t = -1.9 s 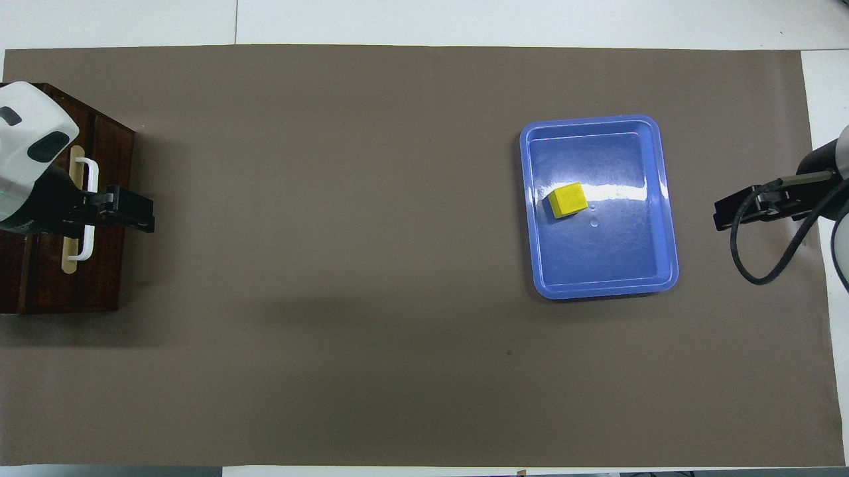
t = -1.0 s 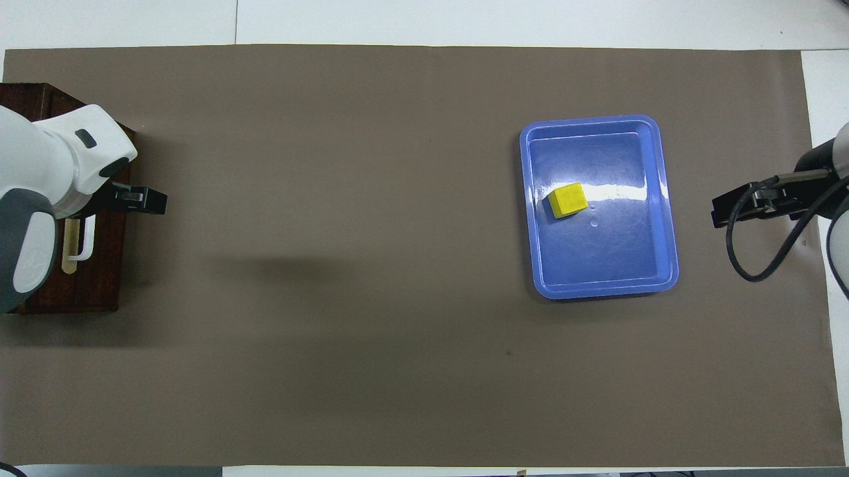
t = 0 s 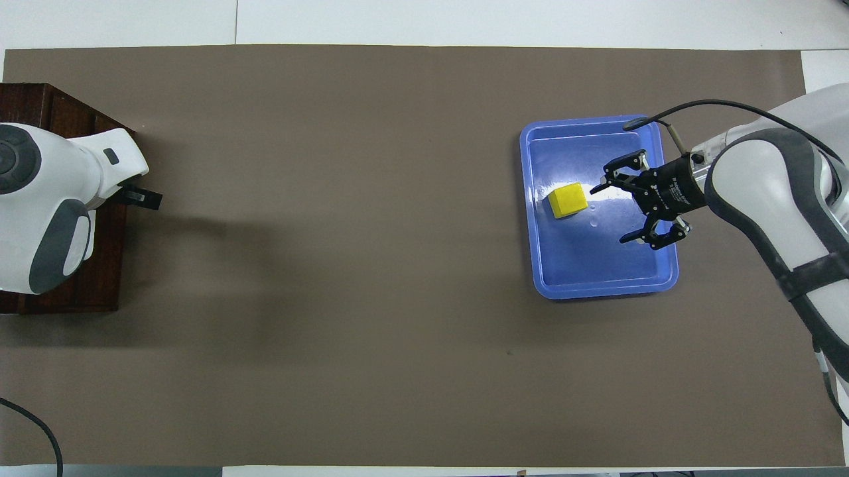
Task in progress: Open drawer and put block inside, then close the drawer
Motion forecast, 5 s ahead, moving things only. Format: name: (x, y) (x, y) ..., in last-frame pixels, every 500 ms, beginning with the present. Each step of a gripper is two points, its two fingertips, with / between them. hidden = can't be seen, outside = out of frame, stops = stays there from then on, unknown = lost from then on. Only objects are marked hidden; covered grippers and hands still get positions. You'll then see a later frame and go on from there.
yellow block: (568, 200) (568, 200) (569, 201) (570, 203) (570, 203) (570, 203) (570, 203) (570, 203) (570, 203) (554, 177) (500, 149)
wooden drawer with white handle: (13, 207) (80, 206) (108, 207) stops
robot's left gripper: (145, 196)/(89, 181) (243, 192)/(188, 189) (250, 192)/(193, 194) (268, 166)/(214, 199) (286, 163)/(255, 215) (287, 160)/(265, 214) (285, 157)/(266, 213) stops
robot's right gripper: (620, 237)/(593, 192) (596, 218)/(577, 173) (595, 222)/(573, 180) (590, 227)/(568, 185) (596, 222)/(579, 179) (590, 223)/(575, 180) (586, 225)/(572, 182) (581, 224)/(568, 181) (572, 218)/(564, 193) (558, 196)/(552, 169) (502, 160)/(498, 127)

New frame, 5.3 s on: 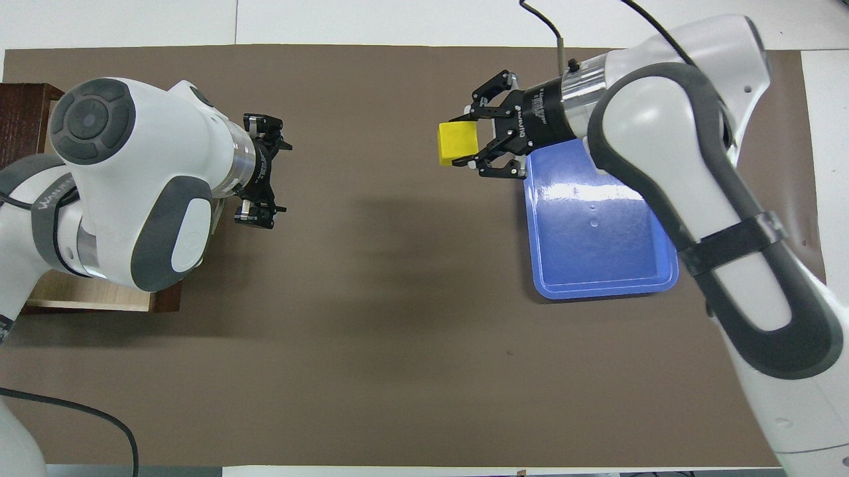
yellow block: (458, 142) (377, 160) (383, 158) (385, 157) (385, 157) (384, 158) (381, 160) (267, 151) (138, 170) (106, 193) (122, 207)
robot's left gripper: (284, 147)/(279, 204) (353, 148)/(354, 205) (362, 137)/(367, 196) (365, 130)/(372, 182) (377, 137)/(382, 182) (377, 142)/(382, 177) (378, 143)/(382, 179) (288, 130)/(291, 167) (108, 146)/(108, 183) (113, 186)/(111, 220) (121, 147)/(117, 205)
robot's right gripper: (455, 160)/(451, 126) (376, 180)/(374, 144) (382, 178)/(381, 143) (385, 176)/(383, 141) (384, 176)/(382, 142) (383, 177)/(382, 142) (390, 184)/(389, 125) (403, 176)/(403, 116) (511, 170)/(501, 110) (615, 204)/(567, 166) (737, 193)/(672, 190)

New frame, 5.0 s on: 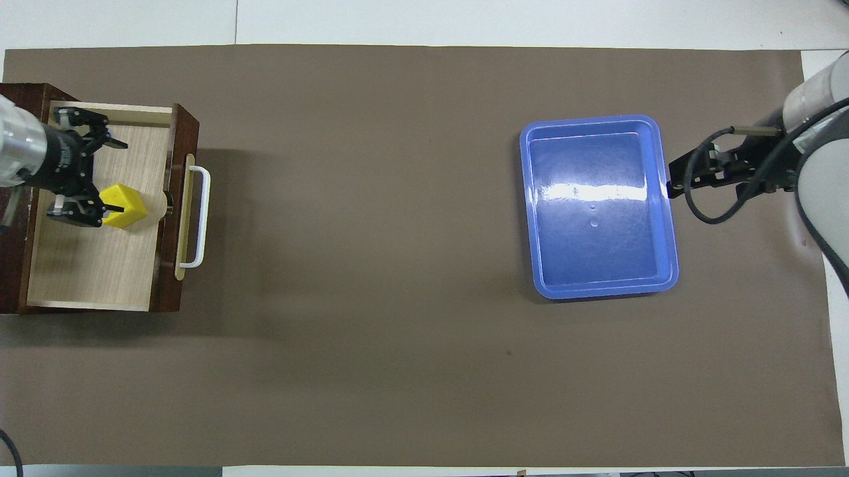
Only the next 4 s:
wooden drawer with white handle: (111, 207) (110, 207) (79, 206) (25, 206) (13, 207) stops
robot's left gripper: (121, 147)/(117, 205) (210, 177)/(199, 230) (154, 169)/(141, 222) (69, 165)/(51, 217) (94, 163)/(62, 212) (105, 205)/(41, 235) (143, 238)/(76, 249) (158, 236)/(91, 243) (153, 229)/(84, 236)
robot's right gripper: (737, 193)/(672, 190) (796, 230)/(722, 236) (787, 230)/(715, 236) (790, 229)/(718, 235) (793, 228)/(721, 233) (787, 227)/(717, 231) (791, 227)/(722, 229) (792, 214)/(722, 217) (791, 212)/(721, 216)

